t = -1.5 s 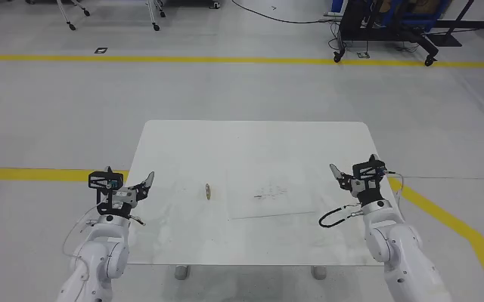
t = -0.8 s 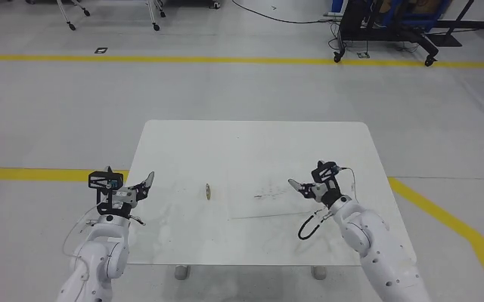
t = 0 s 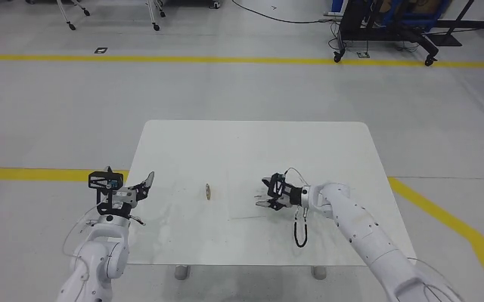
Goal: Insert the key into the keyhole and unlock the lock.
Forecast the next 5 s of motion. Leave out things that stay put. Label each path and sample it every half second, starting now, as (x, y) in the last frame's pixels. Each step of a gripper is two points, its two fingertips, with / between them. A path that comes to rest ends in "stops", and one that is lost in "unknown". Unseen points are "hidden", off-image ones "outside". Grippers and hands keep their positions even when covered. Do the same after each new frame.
small silver key: (259, 196) hidden hidden hidden hidden hidden hidden hidden hidden hidden (278, 153)
robot's left gripper: (111, 168)/(159, 174) (111, 168)/(159, 174) (111, 168)/(159, 174) (111, 168)/(159, 174) (111, 166)/(160, 173) (196, 142)/(233, 169) (224, 146)/(249, 177) (223, 157)/(240, 191) (226, 159)/(242, 193) (223, 137)/(247, 169) (195, 138)/(232, 159)
robot's right gripper: (257, 207)/(264, 180) (255, 195)/(256, 191) (255, 194)/(255, 193) (253, 190)/(254, 189) (253, 189)/(253, 189) (253, 189)/(253, 189) (253, 189)/(253, 189) (253, 189)/(253, 189) (254, 182)/(254, 182) (273, 164)/(273, 164) (275, 153)/(275, 153)

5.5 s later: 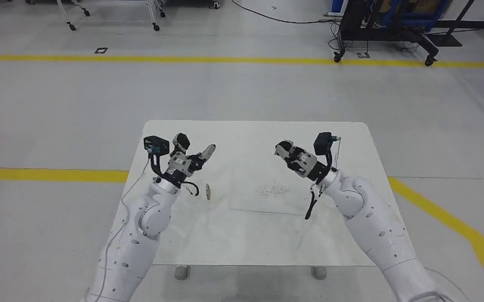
small silver key: (277, 153) (275, 148) (256, 153) (254, 154) (252, 155) (250, 156) (249, 156) (249, 157) (248, 157) stops
robot's left gripper: (186, 136)/(218, 148) (217, 146)/(217, 141) (238, 158)/(233, 152) (242, 157)/(243, 155) (244, 158)/(246, 157) (245, 158)/(246, 158) (245, 158)/(245, 158) (240, 153)/(240, 153) (242, 158)/(245, 156) stops
robot's right gripper: (276, 146)/(276, 145) (276, 139)/(276, 139) (256, 145)/(256, 145) (252, 147)/(252, 147) (247, 149)/(247, 149) (248, 149)/(248, 149) (247, 151)/(247, 151) stops

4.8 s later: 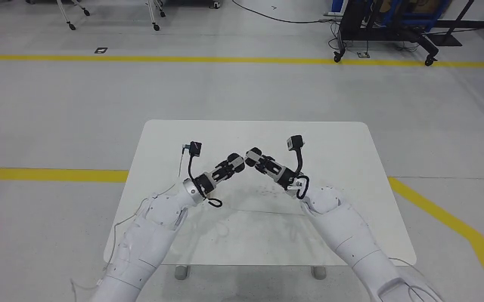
robot's left gripper: (244, 158)/(244, 158) (243, 156)/(243, 156) (242, 156)/(242, 156) (238, 157)/(238, 157) (243, 163)/(243, 163) (243, 163)/(244, 163) (239, 159)/(241, 158) (236, 163)/(241, 162) (243, 163)/(245, 163) (244, 163)/(244, 163) (238, 156)/(239, 156)
robot's right gripper: (246, 152)/(246, 153) (247, 152)/(247, 153) (248, 151)/(248, 152) (253, 156)/(252, 159) (253, 158)/(251, 160) (249, 162)/(249, 162) (254, 157)/(254, 157) (249, 159)/(249, 159) (247, 160)/(247, 160) (247, 160)/(247, 160) (255, 158)/(250, 165)

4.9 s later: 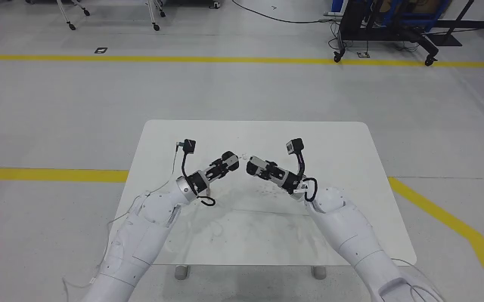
small silver key: (241, 157) (247, 171) (252, 180) (253, 182) (253, 183) (254, 183) (255, 184) (256, 183) (258, 180) (260, 177) (260, 176)
robot's left gripper: (239, 156)/(239, 156) (245, 170)/(245, 170) (250, 179)/(250, 179) (251, 180)/(251, 180) (251, 180)/(251, 180) (251, 180)/(252, 180) (250, 180)/(251, 180) (250, 177)/(250, 177) (235, 167)/(248, 177) (191, 185)/(224, 206) (199, 193)/(217, 198)
robot's right gripper: (253, 158)/(249, 164) (262, 174)/(263, 167) (257, 182)/(256, 181) (253, 184)/(253, 184) (252, 186)/(252, 186) (253, 188)/(253, 188) (257, 183)/(256, 183) (255, 186)/(255, 186) (262, 177)/(262, 177) stops

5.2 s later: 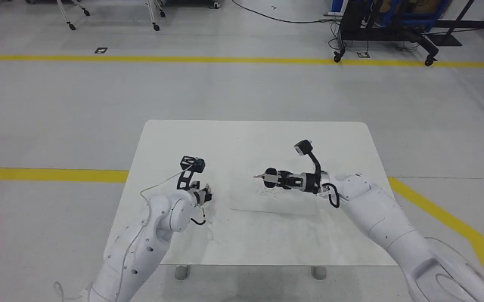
small silver key: (260, 176) (260, 176) (260, 176) (260, 176) (255, 165) (255, 152) (253, 148) (247, 156) (249, 157) (257, 155) (266, 153)
brass padlock: (208, 192) (210, 193) (209, 191) (231, 175) (234, 168) (242, 177) (247, 181) (247, 181) (240, 179) (235, 171) (237, 162)
robot's left gripper: (201, 188)/(214, 191) (211, 191)/(211, 191) (210, 189)/(210, 190) (229, 174)/(229, 174) (231, 167)/(231, 167) (241, 174)/(241, 174) (246, 179)/(245, 179) (245, 176)/(245, 176) (242, 173)/(242, 173) (239, 168)/(239, 168) (243, 155)/(243, 155)
robot's right gripper: (262, 177)/(262, 177) (262, 177)/(262, 177) (262, 177)/(262, 177) (262, 177)/(262, 177) (257, 167)/(257, 167) (261, 146)/(261, 146) (254, 148)/(254, 148) (251, 158)/(251, 158) (251, 161)/(250, 161) (255, 157)/(254, 157) (271, 154)/(271, 154)

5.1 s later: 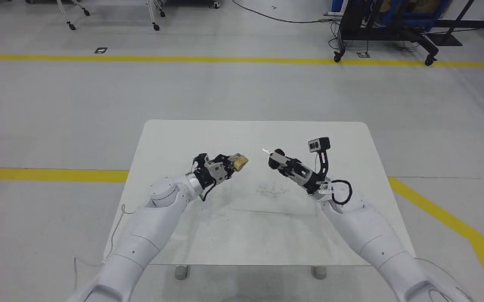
small silver key: (268, 153) (260, 156) (246, 164) (246, 164) (246, 163) (246, 162) (246, 160) (243, 163) (238, 166) (242, 164) (246, 162)
robot's right gripper: (270, 154)/(270, 154) (259, 157)/(259, 157) (246, 167)/(246, 168) (247, 166)/(247, 166) (249, 163)/(249, 163) (251, 161)/(251, 161) (250, 159)/(250, 159) (247, 160)/(247, 160) (241, 167)/(241, 167) (249, 162)/(249, 162) (248, 161)/(248, 162)

